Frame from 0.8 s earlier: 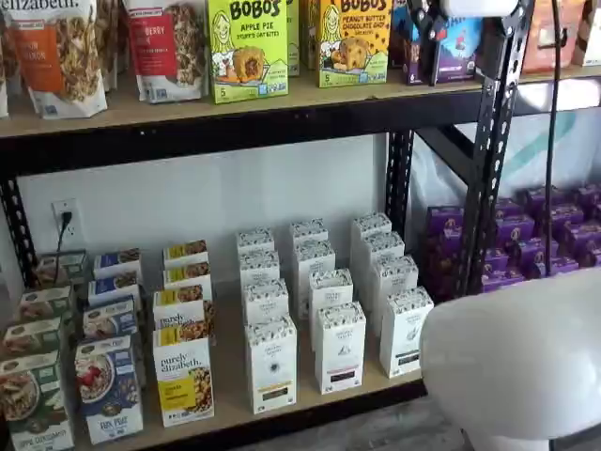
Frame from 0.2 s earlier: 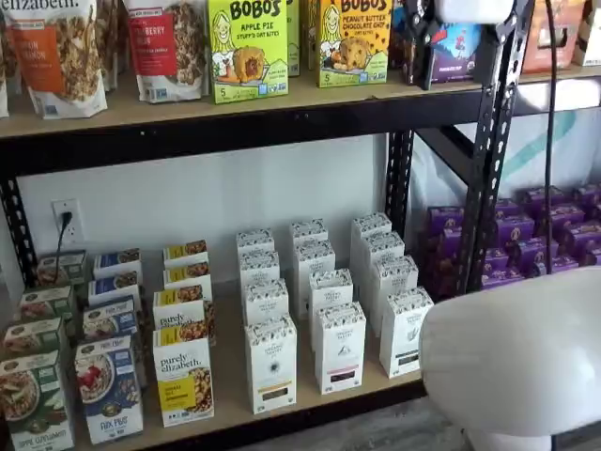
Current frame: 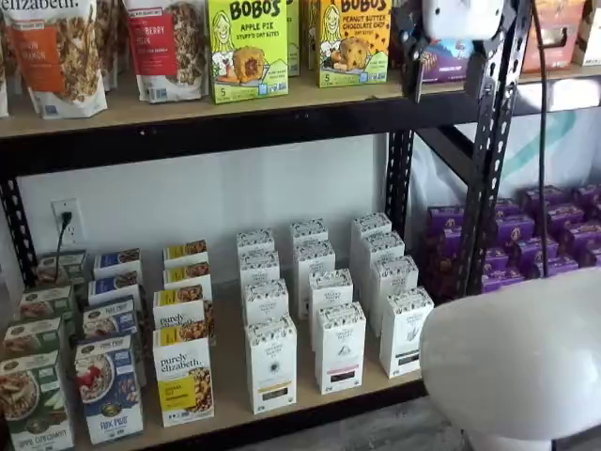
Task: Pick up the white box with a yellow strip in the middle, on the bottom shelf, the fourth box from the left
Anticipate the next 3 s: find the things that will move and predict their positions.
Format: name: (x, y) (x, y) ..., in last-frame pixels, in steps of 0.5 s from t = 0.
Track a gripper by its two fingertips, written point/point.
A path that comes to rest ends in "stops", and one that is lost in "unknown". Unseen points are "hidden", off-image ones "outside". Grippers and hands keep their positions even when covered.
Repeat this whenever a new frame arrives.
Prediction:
gripper: (412, 96)/(469, 94) (398, 141)/(451, 132) (380, 183)/(430, 171) (349, 233)/(397, 220) (319, 268)/(364, 256) (287, 295)/(328, 285) (278, 308)/(316, 299)

